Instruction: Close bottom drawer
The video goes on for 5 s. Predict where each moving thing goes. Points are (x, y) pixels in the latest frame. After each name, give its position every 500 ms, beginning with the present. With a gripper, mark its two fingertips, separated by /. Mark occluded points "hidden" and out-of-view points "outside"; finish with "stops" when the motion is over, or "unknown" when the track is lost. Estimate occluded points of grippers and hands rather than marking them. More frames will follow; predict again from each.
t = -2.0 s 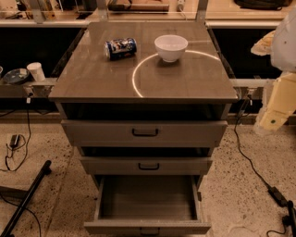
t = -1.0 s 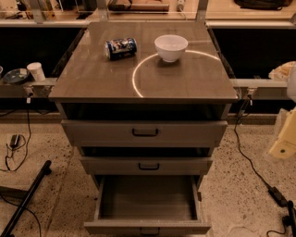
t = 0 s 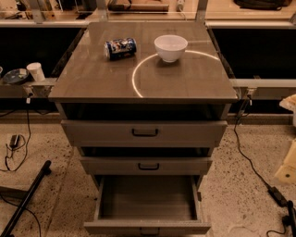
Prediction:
robot gripper with yellow fingers: (281, 104)/(279, 180) (275, 111)/(274, 187) (264, 117)/(267, 194) (257, 123)/(260, 200) (256, 133)/(258, 209) (256, 141)/(253, 218) (251, 148)/(247, 224) (243, 153)/(239, 227) (236, 157)/(232, 231) (232, 162)/(227, 234) (228, 166)/(221, 235)

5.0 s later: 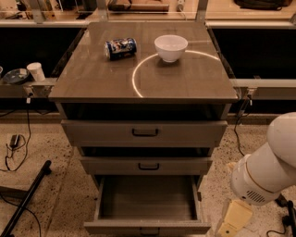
robot gripper with yellow fingers: (228, 166)/(221, 235) (224, 171)/(217, 235) (220, 176)/(212, 235) (216, 181)/(208, 235) (213, 184)/(206, 235) (210, 188)/(203, 235) (209, 191)/(202, 235) (205, 199)/(199, 235) (200, 205)/(194, 235) (200, 204)/(194, 235) (193, 203)/(188, 235)

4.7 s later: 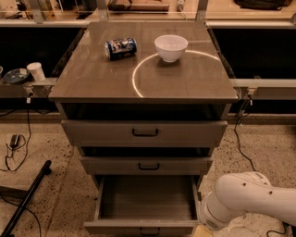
robot gripper with yellow fingers: (200, 204)/(194, 235) (190, 202)/(185, 235) (180, 200)/(176, 235) (179, 202)/(176, 235) (178, 204)/(175, 235) (176, 205)/(173, 235) (174, 205)/(172, 235) (172, 205)/(171, 235) (180, 207)/(177, 235) (187, 212)/(184, 235) (188, 215)/(185, 235)

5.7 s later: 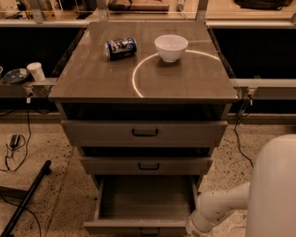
robot gripper with yellow fingers: (189, 218)/(186, 235) (189, 222)/(186, 235) (189, 225)/(186, 235) (188, 228)/(185, 235) (185, 229)/(182, 235) (182, 228)/(179, 235) (180, 227)/(177, 235) (179, 226)/(175, 235) (177, 226)/(174, 235) (176, 225)/(173, 235) (174, 224)/(171, 235)

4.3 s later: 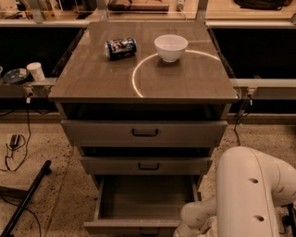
grey drawer with black handle: (148, 204) (148, 204) (148, 204) (148, 203) (148, 202) (148, 202) (148, 201) (148, 200) (148, 196) (148, 192) (148, 190)
robot gripper with yellow fingers: (177, 226)/(173, 235) (175, 224)/(171, 235) (173, 223)/(170, 235) (171, 221)/(168, 235) (169, 220)/(167, 235) (171, 220)/(168, 235) (172, 220)/(169, 235) (171, 219)/(169, 235) (169, 213)/(167, 235) (168, 208)/(166, 235) (167, 204)/(164, 235)

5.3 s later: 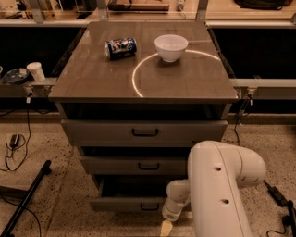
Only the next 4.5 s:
robot gripper with yellow fingers: (166, 202)/(163, 235) (166, 201)/(163, 235) (166, 200)/(162, 235) (166, 199)/(163, 233) (166, 198)/(163, 227) (166, 197)/(163, 222) (166, 198)/(163, 218) stops

